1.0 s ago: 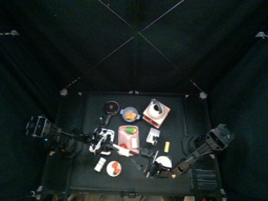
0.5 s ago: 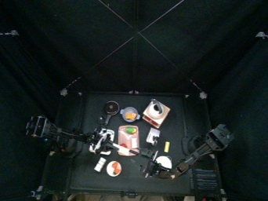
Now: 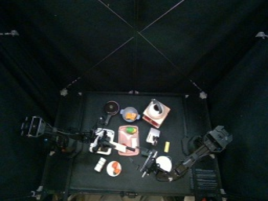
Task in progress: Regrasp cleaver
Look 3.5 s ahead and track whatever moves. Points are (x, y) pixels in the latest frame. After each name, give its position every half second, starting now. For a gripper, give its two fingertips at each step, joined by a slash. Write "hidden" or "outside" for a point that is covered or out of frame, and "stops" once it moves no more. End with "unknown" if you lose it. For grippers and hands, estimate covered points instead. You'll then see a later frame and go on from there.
robot's right gripper: (131, 159)/(137, 148) (128, 145)/(137, 137) (130, 139)/(136, 130) (130, 142)/(134, 132) (129, 145)/(132, 135) (126, 147)/(129, 138) (127, 143)/(128, 141) (130, 144)/(130, 142)

